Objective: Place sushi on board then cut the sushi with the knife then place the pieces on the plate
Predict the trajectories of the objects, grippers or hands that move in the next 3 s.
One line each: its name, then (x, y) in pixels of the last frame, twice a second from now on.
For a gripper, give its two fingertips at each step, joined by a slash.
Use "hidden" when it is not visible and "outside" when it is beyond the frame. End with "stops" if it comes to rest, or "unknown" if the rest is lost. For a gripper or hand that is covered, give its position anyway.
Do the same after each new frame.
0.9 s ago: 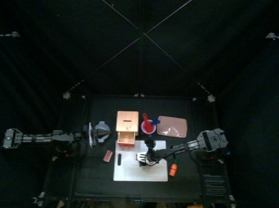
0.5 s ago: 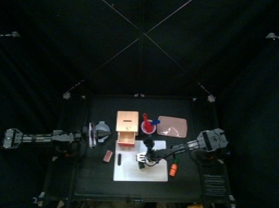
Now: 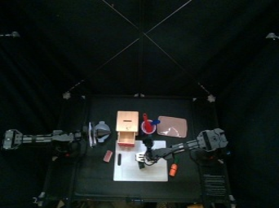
robot's left gripper: (110, 133)/(110, 133) (109, 132)/(109, 133) (109, 131)/(109, 132) (109, 129)/(110, 129) stops
robot's right gripper: (138, 160)/(147, 160) (140, 155)/(148, 151) (150, 146)/(155, 140) (155, 131)/(158, 124) (151, 124)/(153, 117) (145, 120)/(146, 113) (144, 121)/(146, 114)

